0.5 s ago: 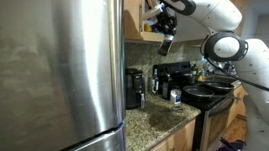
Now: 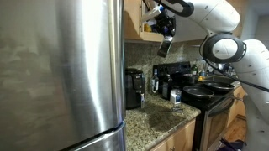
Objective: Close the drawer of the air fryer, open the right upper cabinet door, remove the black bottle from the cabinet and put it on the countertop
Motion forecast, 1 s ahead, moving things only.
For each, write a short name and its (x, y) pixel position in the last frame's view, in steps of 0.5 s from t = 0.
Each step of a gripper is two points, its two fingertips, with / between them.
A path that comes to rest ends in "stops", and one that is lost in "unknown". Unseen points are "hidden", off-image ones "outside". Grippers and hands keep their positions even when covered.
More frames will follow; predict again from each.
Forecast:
black bottle: (165, 45) (163, 60) (162, 68)
gripper: (173, 36)/(166, 38) (168, 50)/(163, 52) (165, 56)/(161, 58)

